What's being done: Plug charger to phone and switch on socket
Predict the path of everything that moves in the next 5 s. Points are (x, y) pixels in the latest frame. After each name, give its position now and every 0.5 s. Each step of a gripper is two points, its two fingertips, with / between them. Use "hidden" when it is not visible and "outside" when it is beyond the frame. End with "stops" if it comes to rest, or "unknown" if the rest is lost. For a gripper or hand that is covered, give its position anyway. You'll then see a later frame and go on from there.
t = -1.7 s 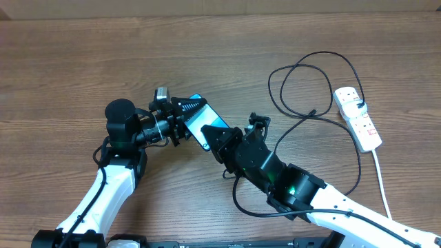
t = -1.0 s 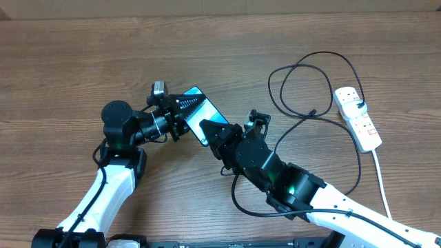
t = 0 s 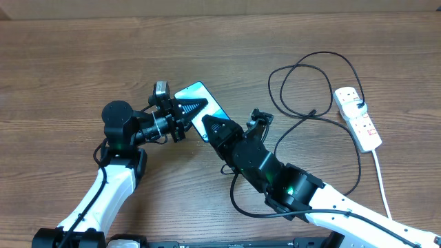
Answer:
blue-screen smartphone: (202, 112) (202, 130) (204, 139) (208, 144) stops
black charging cable: (316, 118) (316, 118) (316, 118) (316, 118) (316, 118) (316, 118) (316, 118) (317, 121) (317, 125) (316, 129) (316, 129)
robot's left gripper: (207, 105)/(207, 105) (206, 124)/(206, 124) (209, 135)/(209, 135) (212, 140)/(212, 140) stops
robot's right gripper: (208, 119)/(212, 125) (216, 126)/(231, 141) (236, 125)/(267, 135) (301, 110)/(324, 134) (302, 125)/(322, 143) (295, 123)/(311, 135) (290, 126)/(302, 132) (293, 139)/(293, 139) (279, 147)/(295, 155) (287, 137)/(298, 142) (292, 142)/(297, 145)

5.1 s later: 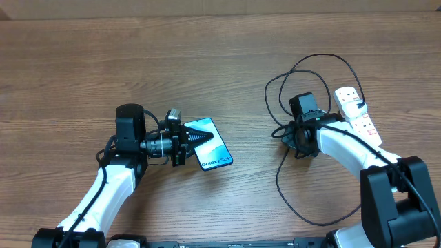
blue-screen smartphone: (209, 144) (208, 134) (189, 115) (212, 113) (211, 110) stops
black charging cable: (316, 129) (316, 134) (314, 136) (309, 136) (305, 133) (303, 132) stops
robot's left gripper: (212, 139)/(212, 139) (212, 127)/(212, 127) (194, 108)/(194, 108) (216, 107)/(216, 107) (216, 103)/(216, 103) stops
robot's right gripper: (293, 143)/(296, 145) (284, 160)/(284, 160) (263, 184)/(263, 184) (246, 184)/(246, 184) (237, 170)/(237, 170) (227, 168)/(227, 168) (227, 165)/(227, 165) (228, 166)/(228, 166) (228, 167)/(228, 167) (227, 165)/(227, 165) (225, 162)/(225, 162)

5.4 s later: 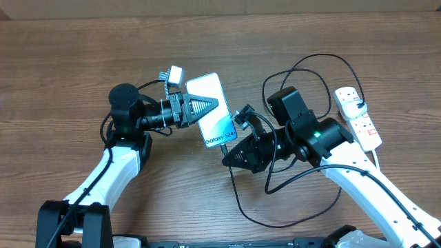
blue-screen smartphone: (212, 110) (212, 111) (213, 113) (213, 113) (212, 111) (210, 109) (210, 107) (217, 109) (221, 119) (214, 134) (192, 139)
black charging cable: (300, 131) (300, 131) (300, 132) (300, 132) (300, 132) (300, 132) (300, 131) (301, 132) (301, 134) (296, 136) (290, 136)
robot's left gripper: (217, 105)/(217, 105) (219, 105)/(219, 105) (220, 109)/(220, 109) (218, 107)/(218, 107) (218, 105)/(218, 105) (218, 103)/(218, 103) (218, 101)/(218, 101) (222, 104)/(222, 104) (230, 113)/(230, 113) (218, 130)/(218, 130) (197, 136)/(198, 136)
robot's right gripper: (225, 160)/(225, 160) (223, 156)/(224, 155) (229, 171)/(239, 164) (230, 165)/(251, 149) (225, 157)/(233, 152) (228, 154)/(228, 153) (225, 152)/(225, 151) (214, 146)/(228, 138) (229, 141)/(251, 129) (244, 128)/(268, 117) (242, 127)/(268, 114)

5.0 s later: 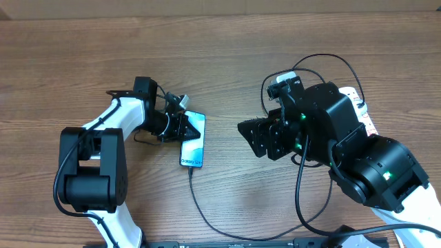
robot's left gripper: (197, 136)/(198, 136) (194, 135)/(199, 135) (188, 139)/(196, 138) (184, 138)/(196, 136) (158, 136)/(187, 132) (123, 96)/(165, 96) (98, 143)/(144, 137) (87, 161)/(132, 148) stops
robot's right gripper: (242, 127)/(268, 114) (241, 127)/(269, 114) (240, 127)/(271, 113) (232, 126)/(267, 111) (225, 128)/(248, 117) (287, 126)/(287, 126) (365, 117)/(365, 117) (373, 123)/(373, 123) (368, 113)/(368, 113) (374, 113)/(374, 113) (372, 114)/(372, 114)

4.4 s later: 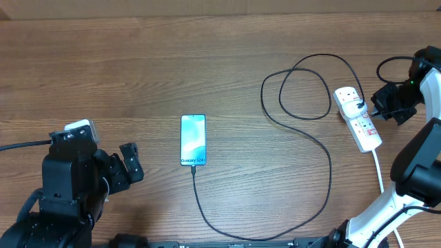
robot's left gripper: (87, 162)/(132, 148) (87, 162)/(132, 148) (87, 162)/(132, 148) (87, 163)/(132, 148) (87, 163)/(132, 148) (87, 163)/(132, 148) (87, 163)/(132, 149) (87, 163)/(132, 149) (81, 168)/(126, 152) (49, 225)/(96, 206) outside/(97, 238)
robot's right gripper: (374, 114)/(374, 114) (372, 114)/(372, 114) (372, 113)/(372, 113) (371, 111)/(371, 111) (369, 113)/(369, 113) (366, 116)/(366, 116) (365, 116)/(365, 116) (369, 122)/(369, 122) outside outside (428, 138)/(429, 138)

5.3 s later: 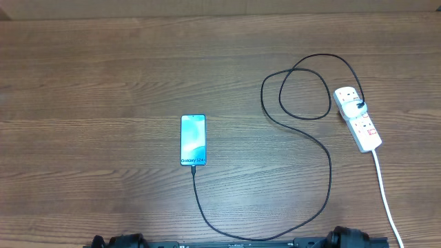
robot's right gripper: outside outside outside outside (344, 140)/(378, 130) (323, 133)/(351, 132) (323, 136)/(351, 142) (323, 136)/(351, 142) (324, 134)/(352, 139) (324, 134)/(352, 139) (317, 137)/(351, 137)

